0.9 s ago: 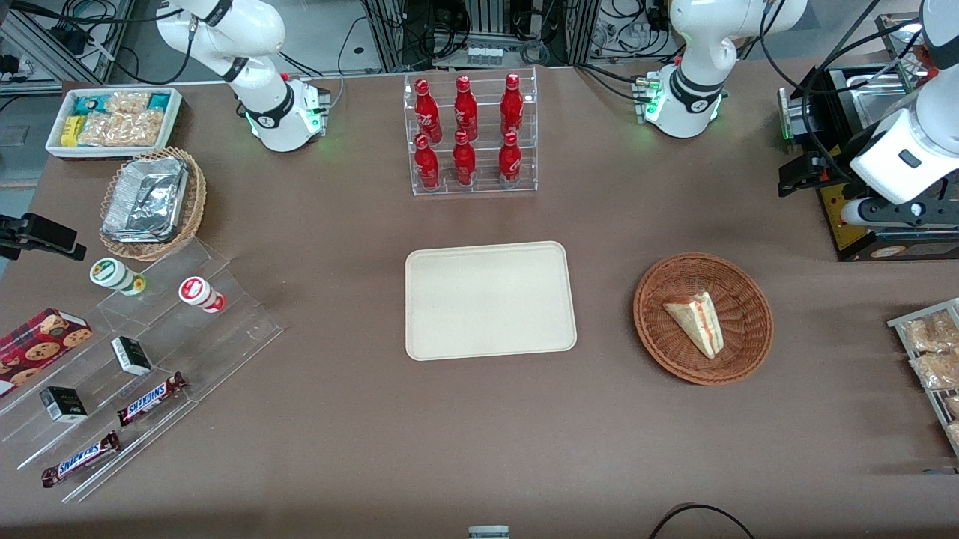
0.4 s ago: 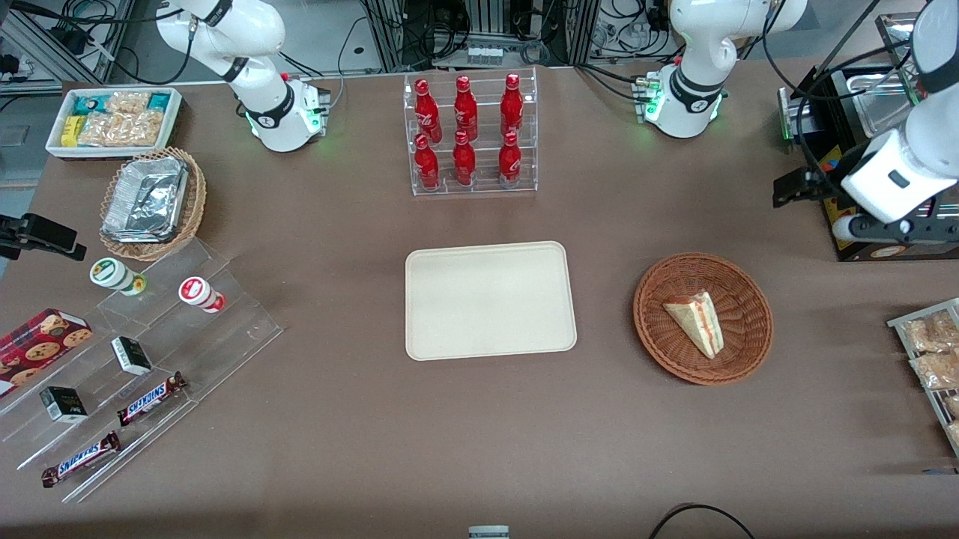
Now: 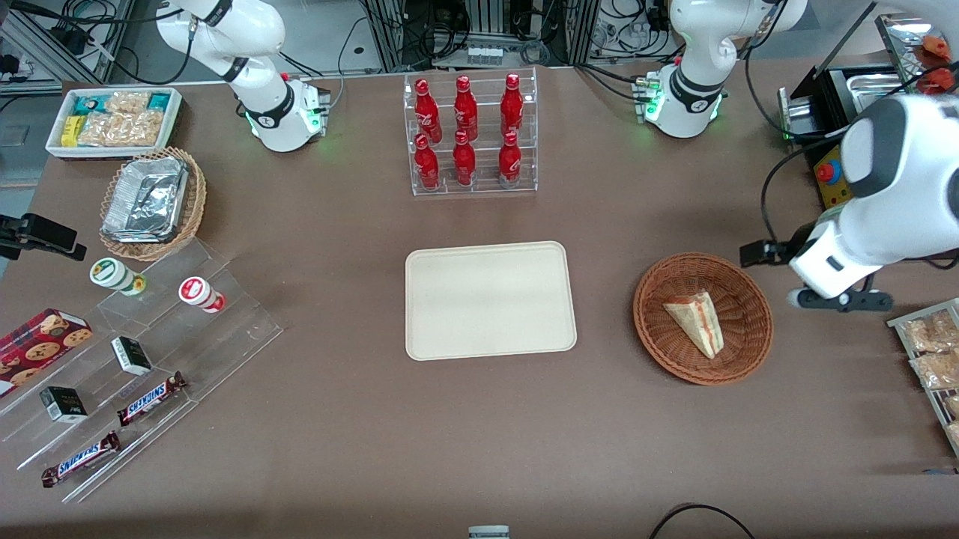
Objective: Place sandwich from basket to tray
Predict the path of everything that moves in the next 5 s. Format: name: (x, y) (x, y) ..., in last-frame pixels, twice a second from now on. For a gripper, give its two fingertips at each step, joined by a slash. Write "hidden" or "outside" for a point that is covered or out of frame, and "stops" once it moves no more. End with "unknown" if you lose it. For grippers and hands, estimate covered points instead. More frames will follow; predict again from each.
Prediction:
wrapped triangular sandwich: (697, 322) (697, 322) (697, 322) (697, 322) (697, 322) (697, 317) (693, 313) (626, 311) (540, 314) (496, 308) (486, 302)
gripper: (745, 261)/(797, 263) (717, 293)/(762, 291) (715, 308)/(749, 285) (694, 315)/(725, 289) (683, 325)/(713, 300) (687, 312)/(701, 300) (691, 299)/(698, 294) (624, 293)/(631, 290) (531, 299)/(537, 297) (486, 292)/(492, 290) (483, 286)/(489, 284)

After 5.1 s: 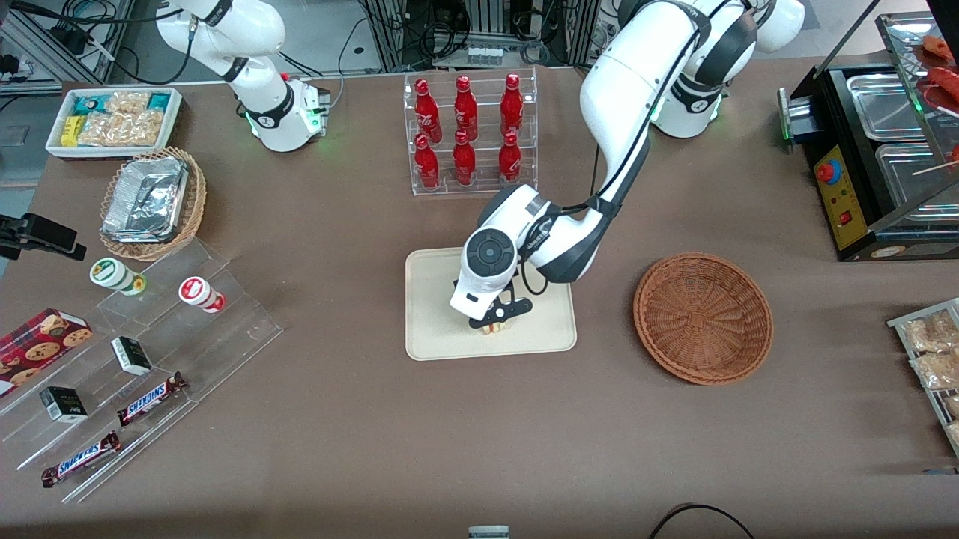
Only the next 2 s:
gripper: (482, 285)/(488, 283) (468, 288)/(494, 279) (467, 282)/(511, 268) (550, 288)/(599, 275) (632, 296)/(684, 285)

